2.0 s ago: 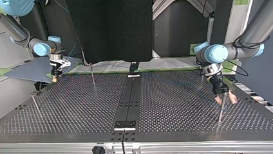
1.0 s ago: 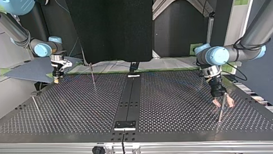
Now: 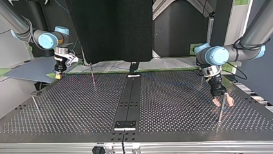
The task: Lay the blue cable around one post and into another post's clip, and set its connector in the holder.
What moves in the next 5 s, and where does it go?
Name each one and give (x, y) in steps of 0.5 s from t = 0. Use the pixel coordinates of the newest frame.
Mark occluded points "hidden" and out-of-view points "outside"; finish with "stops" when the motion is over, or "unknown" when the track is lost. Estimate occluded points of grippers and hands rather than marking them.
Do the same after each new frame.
blue cable: (158, 79) (154, 81) (150, 83) (148, 83) (148, 82) (147, 82) stops
robot's right gripper: (60, 75) (57, 72) (41, 76) (38, 78) (38, 83) (37, 84) (36, 88) (32, 89) (34, 90) stops

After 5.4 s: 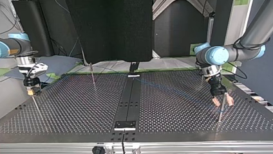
robot's left gripper: (221, 100) (221, 100) (222, 100) (222, 100) (222, 100) (222, 100) (222, 100) (222, 100) (222, 100) (221, 100) (216, 97)

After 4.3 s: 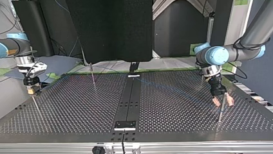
robot's left gripper: (222, 100) (219, 98) (218, 98) (218, 94) (217, 87) (216, 82) (214, 72) (210, 73) (216, 80) (230, 85) (225, 80)

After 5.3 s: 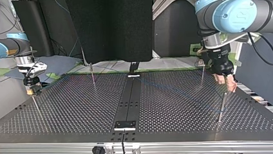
robot's left gripper: (225, 80) (227, 82) (226, 82) (226, 82) (226, 82) (211, 77) (178, 66) (160, 49) (155, 31) (162, 23) (160, 29)

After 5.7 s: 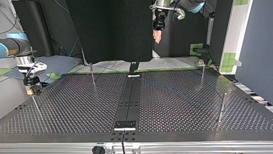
robot's left gripper: (157, 35) (156, 39) (157, 42) stops

